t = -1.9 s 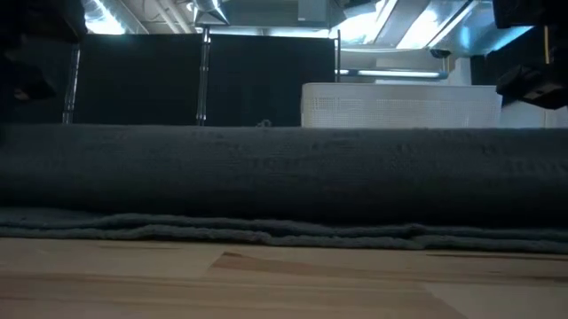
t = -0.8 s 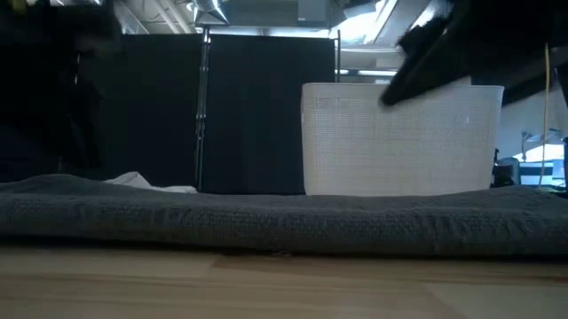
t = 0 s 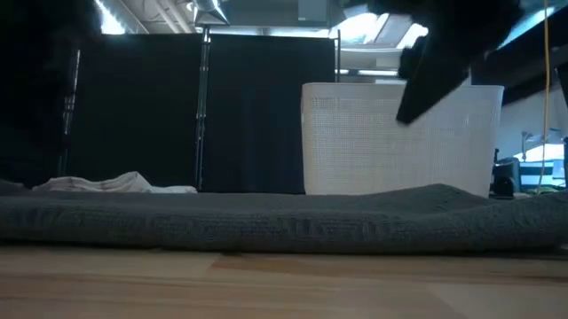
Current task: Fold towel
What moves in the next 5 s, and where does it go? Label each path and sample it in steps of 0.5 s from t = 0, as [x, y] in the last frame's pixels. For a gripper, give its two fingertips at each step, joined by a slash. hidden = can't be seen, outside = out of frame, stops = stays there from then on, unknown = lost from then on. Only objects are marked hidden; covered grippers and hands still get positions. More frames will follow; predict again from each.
plain dark gray towel: [284, 222] [284, 222] [284, 222] [284, 221] [269, 208] [231, 177] [222, 170] [235, 172] [209, 176] [182, 180] [155, 184]
left gripper: [22, 179]/[40, 177] [222, 129]/[230, 126] [223, 181]/[234, 171] [235, 169]/[246, 161] [241, 173]/[253, 164] [229, 211]/[249, 197] [213, 166]/[225, 161] [174, 202]/[194, 200] [135, 203]/[156, 201] [96, 203]/[117, 201] [58, 204]/[78, 202]
right gripper: [397, 119]/[406, 125] [461, 148]/[471, 153] [482, 192]/[503, 202] [449, 198]/[479, 202] [397, 169]/[418, 167] [323, 76]/[342, 84] [327, 51]/[344, 62] [325, 47]/[342, 58] [265, 61]/[281, 72] [205, 76]/[220, 87] [146, 90]/[160, 102]

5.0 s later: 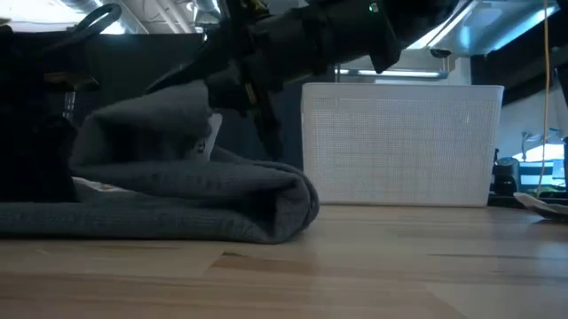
plain dark gray towel: [155, 184] [155, 189] [153, 191] [146, 202] [146, 204] [138, 204] [139, 205] [182, 207] [284, 213] [297, 211] [383, 210]
left gripper: [58, 204]/[78, 202] [51, 203]/[71, 202] [31, 183]/[51, 183] [71, 30]/[115, 27] [106, 165]/[124, 160] [79, 182]/[98, 179] [69, 175]/[87, 174] [37, 171]/[58, 167] [124, 122]/[134, 118] [105, 187]/[118, 181] [99, 203]/[113, 195]
right gripper: [146, 90]/[160, 102] [143, 109]/[159, 122] [142, 104]/[164, 131] [106, 54]/[128, 102] [167, 80]/[138, 109] [168, 146]/[168, 167] [177, 170]/[192, 184] [247, 183]/[266, 186] [312, 128]/[320, 133] [346, 184]/[368, 189] [350, 136]/[364, 143]

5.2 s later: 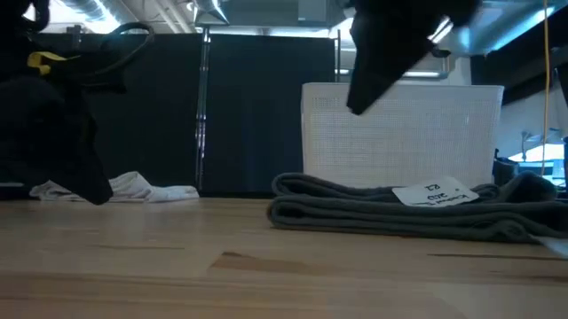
plain dark gray towel: [424, 210] [332, 204] [240, 199] [233, 198] [234, 196] stops
gray checkered towel: hidden hidden [550, 208] [550, 208] [550, 208] [550, 208] [550, 208] [550, 208] [549, 209] [543, 211] [534, 213]
left gripper: [98, 205]/[112, 196] [118, 156]/[131, 150] [139, 108]/[150, 104] [176, 145]/[189, 143] [200, 185]/[215, 184] [203, 157]/[217, 154] [214, 80]/[224, 75] [183, 79]/[192, 74] [176, 82]/[184, 77] stops
right gripper: [348, 107]/[358, 114] [311, 144]/[324, 149] [273, 181]/[291, 185] [314, 141]/[323, 148] [368, 123]/[377, 133] [363, 128]/[373, 141] [381, 119]/[392, 128] outside outside outside [517, 181]/[525, 177]

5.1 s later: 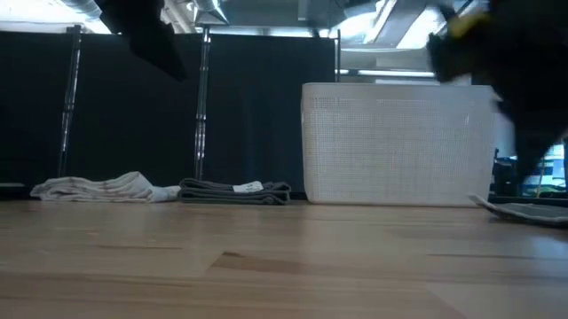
gray checkered towel: [532, 214] [517, 201] [501, 188] [468, 185] [435, 183] [417, 181] [404, 181] [390, 182] stops
left gripper: [179, 82]/[187, 77] [181, 80]/[188, 76] [182, 78]/[189, 74] [201, 83]/[209, 78] [220, 88]/[228, 81] [240, 108]/[233, 87] [225, 87]/[225, 74] [211, 66]/[217, 61] [203, 75]/[209, 70] [209, 74]/[216, 69] [209, 75]/[216, 70]
right gripper: [517, 181]/[525, 177] [511, 169]/[523, 167] [506, 158]/[521, 158] [427, 130]/[439, 134] [348, 103]/[358, 109] [304, 86]/[311, 94] [310, 51]/[321, 67] [317, 16]/[330, 41] [435, 31]/[447, 37] [438, 35]/[450, 50] [328, 132]/[339, 152]

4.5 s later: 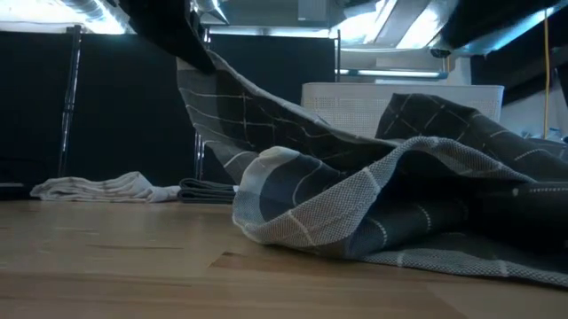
gray checkered towel: [389, 182] [389, 183] [389, 177] [364, 173] [364, 177] [356, 177] [349, 192] [333, 204] [333, 204] [333, 204] [350, 206]
left gripper: [209, 74]/[216, 69] [209, 75]/[216, 70] [214, 75]/[220, 70] [191, 49]/[197, 43] [165, 37]/[170, 32] [163, 38]/[168, 33] [167, 40]/[172, 35] [180, 37]/[186, 33] [193, 37]/[199, 32] [204, 37]/[212, 31] [192, 34]/[219, 32]
right gripper: [438, 35]/[450, 50] [328, 132]/[339, 152] [276, 147]/[286, 161] outside outside outside outside outside outside [210, 42]/[229, 49] [302, 47]/[316, 54]

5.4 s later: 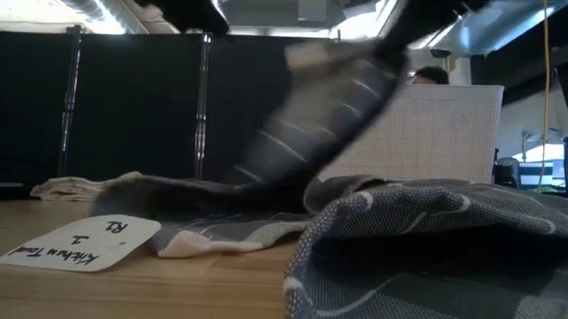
gray checkered towel: [364, 208] [377, 226] [377, 227] [373, 229] [340, 226] [279, 211] [296, 183] [326, 169] [419, 154] [497, 151] [475, 142]
left gripper: [182, 31]/[225, 33] [188, 126]/[199, 120] [163, 185]/[179, 176] [145, 220]/[164, 210] [147, 201]/[159, 194] [122, 116]/[130, 112] [158, 50]/[165, 46] [171, 41]/[178, 36] outside outside [241, 42]/[253, 31]
right gripper: [375, 51]/[385, 58] [446, 138]/[457, 150] [422, 144]/[433, 155] [404, 143]/[415, 153] [413, 145]/[423, 155] [419, 130]/[429, 140] [436, 69]/[446, 78] outside outside outside outside

